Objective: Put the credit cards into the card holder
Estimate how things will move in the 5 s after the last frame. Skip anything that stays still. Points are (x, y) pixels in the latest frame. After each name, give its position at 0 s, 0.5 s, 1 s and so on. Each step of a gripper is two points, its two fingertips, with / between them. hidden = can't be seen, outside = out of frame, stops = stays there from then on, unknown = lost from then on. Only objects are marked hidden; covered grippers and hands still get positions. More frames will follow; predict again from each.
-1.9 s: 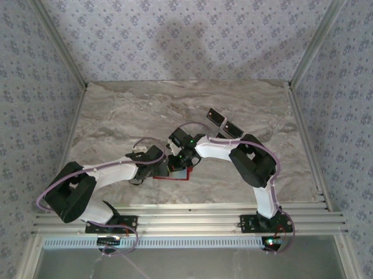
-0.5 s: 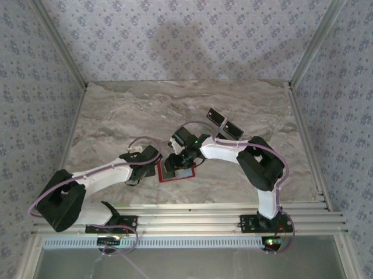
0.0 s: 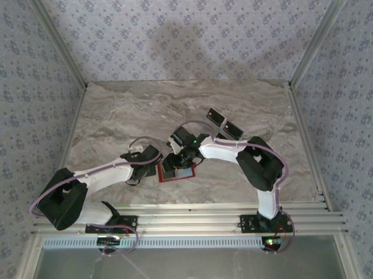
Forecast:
robot's left gripper: (126, 170)/(147, 167) (129, 171)/(149, 168) (130, 170)/(150, 168) (130, 170)/(151, 168) (132, 167)/(153, 164) (132, 169)/(153, 166) (133, 169)/(154, 166) (137, 168)/(157, 165) (141, 173)/(162, 172) (149, 172)/(169, 172) (150, 174)/(170, 174)
robot's right gripper: (166, 170)/(174, 168) (175, 164)/(186, 162) (176, 165)/(187, 162) (170, 167)/(181, 165) (168, 168)/(178, 166) (171, 162)/(182, 159) (174, 165)/(185, 162) (168, 168)/(179, 165) stops

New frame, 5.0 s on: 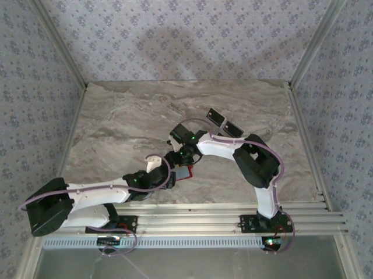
robot's left gripper: (150, 173)/(171, 174) (150, 172)/(170, 173) (149, 173)/(170, 173) (149, 173)/(170, 173) (148, 173)/(169, 174) (147, 174)/(168, 174) (140, 173)/(160, 171) (134, 177)/(155, 173) (129, 177)/(149, 172) (133, 174)/(153, 170) (134, 171)/(154, 170)
robot's right gripper: (166, 168)/(177, 166) (166, 168)/(177, 166) (167, 161)/(179, 160) (168, 163)/(179, 162) (169, 167)/(180, 166) (170, 169)/(181, 168) (156, 167)/(167, 166) (155, 169)/(166, 168) (168, 165)/(179, 164) (175, 167)/(186, 166) (178, 154)/(191, 154)

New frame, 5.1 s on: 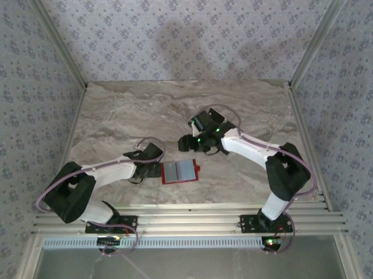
black credit card: (216, 117) hidden hidden hidden hidden hidden (193, 143) (186, 159) (182, 163) (181, 164) (182, 167)
robot's left gripper: (134, 171)/(154, 170) (132, 157)/(152, 154) (134, 155)/(154, 151) (135, 155)/(154, 151) (136, 154)/(155, 150) (136, 154)/(155, 150) (143, 160)/(163, 159) (145, 168)/(165, 168) (144, 171)/(165, 172) stops
robot's right gripper: (181, 148)/(193, 148) (203, 130)/(213, 128) (204, 132)/(211, 128) (206, 130)/(209, 128) (208, 128)/(208, 128) (203, 120)/(204, 119) (196, 140)/(196, 140) (189, 162)/(189, 162) (185, 162)/(186, 162) (184, 164)/(184, 164) (185, 167)/(185, 167)

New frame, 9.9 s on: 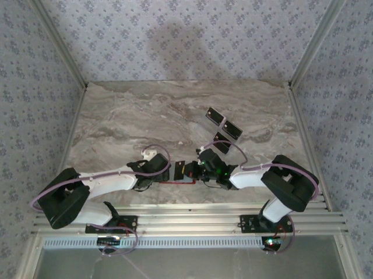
black credit card: (180, 170) (179, 171) (180, 172) (179, 173) (176, 173) (171, 172) (171, 171) (175, 170) (175, 170) (174, 170) (172, 169)
robot's left gripper: (143, 172)/(163, 171) (143, 172)/(163, 171) (142, 172)/(163, 171) (142, 172)/(163, 171) (142, 172)/(163, 171) (142, 172)/(162, 171) (136, 170)/(157, 167) (133, 172)/(154, 170) (135, 173)/(156, 172) stops
robot's right gripper: (183, 171)/(184, 171) (183, 172)/(183, 172) (184, 173)/(185, 173) (184, 174)/(184, 174) (182, 174)/(182, 174) (176, 173)/(176, 173) (174, 168)/(181, 171) (176, 166)/(185, 168) (182, 167)/(183, 167) (183, 170)/(183, 170) (179, 169)/(179, 169)

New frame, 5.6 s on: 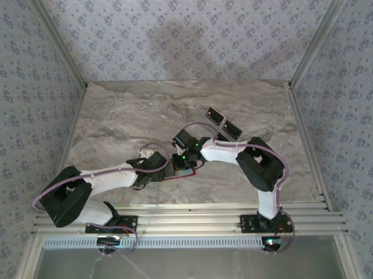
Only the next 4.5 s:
robot's left gripper: (137, 172)/(157, 172) (129, 168)/(150, 165) (131, 169)/(151, 167) (138, 164)/(159, 164) (140, 165)/(160, 165) stops
robot's right gripper: (175, 168)/(175, 168) (182, 168)/(184, 168) (174, 165)/(178, 164) (185, 169)/(193, 168) (185, 174)/(193, 174) stops

